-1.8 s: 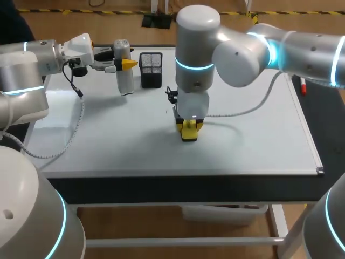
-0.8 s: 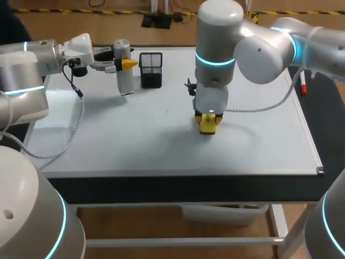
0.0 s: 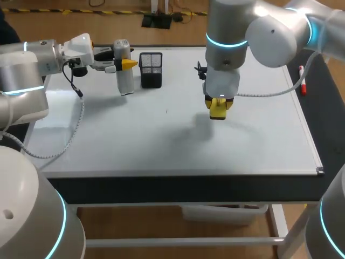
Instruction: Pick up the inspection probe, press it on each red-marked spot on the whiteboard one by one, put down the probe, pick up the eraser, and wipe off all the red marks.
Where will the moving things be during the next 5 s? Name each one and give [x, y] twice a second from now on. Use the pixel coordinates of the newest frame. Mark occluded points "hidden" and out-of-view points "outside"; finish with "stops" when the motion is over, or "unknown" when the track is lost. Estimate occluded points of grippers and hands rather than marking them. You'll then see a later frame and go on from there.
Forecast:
yellow whiteboard eraser: [218, 104] [218, 97] [217, 83] [211, 65] [203, 58] [199, 59] [198, 60] [196, 62] stops
robot's right gripper: [219, 106] [218, 100] [217, 83] [211, 65] [203, 59] [200, 60] [198, 61] [197, 62] [196, 63] [196, 63] [203, 58]

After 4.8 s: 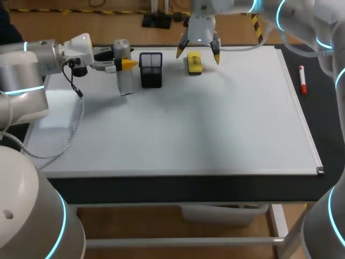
gray cylindrical inspection probe: [124, 67] [124, 67] [124, 67] [124, 67] [124, 67] [124, 67] [125, 61] [130, 45] [136, 32] [147, 32] [149, 33]
robot's left gripper: [130, 55] [130, 55] [130, 55] [130, 55] [130, 55] [130, 55] [132, 49] [135, 31] [144, 20] [155, 21] [157, 22]
robot's right gripper: [199, 60] [210, 53] [218, 46] [223, 33] [228, 30] stops

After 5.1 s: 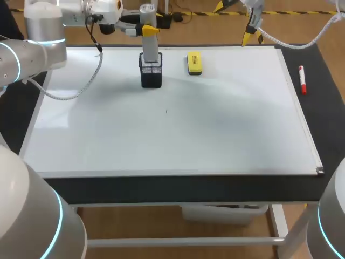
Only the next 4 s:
gray cylindrical inspection probe: [149, 33] [149, 38] [150, 44] [151, 49] [151, 53] [150, 56] stops
robot's left gripper: [157, 22] [157, 28] [158, 33] [158, 39] [157, 43] [158, 46] [158, 47] [157, 47] [154, 44]

